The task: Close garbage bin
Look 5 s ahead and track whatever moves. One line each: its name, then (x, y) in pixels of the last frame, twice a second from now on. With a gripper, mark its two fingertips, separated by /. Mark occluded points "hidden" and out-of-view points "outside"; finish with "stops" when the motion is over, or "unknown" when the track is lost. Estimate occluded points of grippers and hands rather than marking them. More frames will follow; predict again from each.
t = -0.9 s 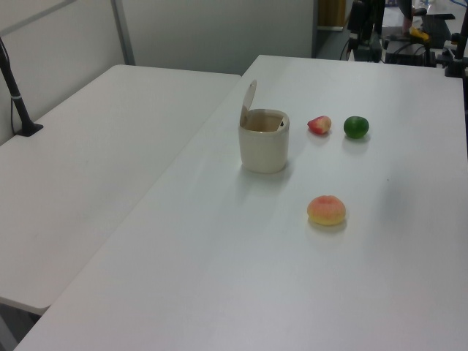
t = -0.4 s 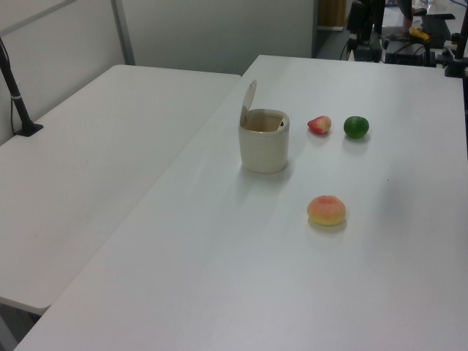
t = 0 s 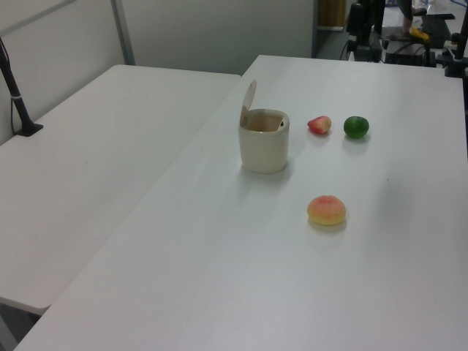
cream garbage bin lid: (248, 102) (248, 102) (248, 102) (248, 102) (248, 102) (248, 102) (248, 102) (248, 102) (250, 103) (255, 107) (260, 115)
gripper: (364, 42)/(352, 51) (353, 52)/(350, 54) (338, 55)/(338, 55) (307, 46)/(307, 46) (272, 45)/(272, 45) (253, 58)/(253, 58) (248, 74)/(248, 74) (248, 81)/(248, 81) (252, 78)/(252, 78) (263, 88)/(263, 88) (276, 102)/(276, 102)

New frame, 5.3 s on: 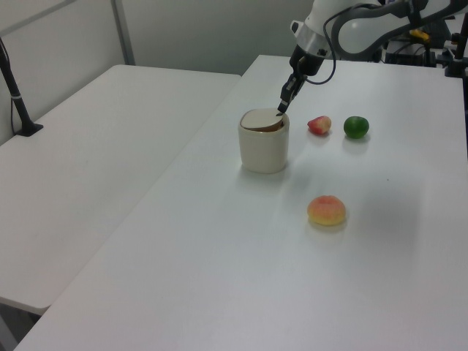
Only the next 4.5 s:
gripper: (281, 110)/(281, 110) (284, 118)/(284, 118) (283, 118)/(283, 118) (283, 118)/(283, 118) (283, 120)/(283, 120) (282, 120)/(282, 120) (281, 113)/(281, 113) (293, 95)/(291, 98) (337, 63)/(327, 71) (367, 47)/(353, 56)

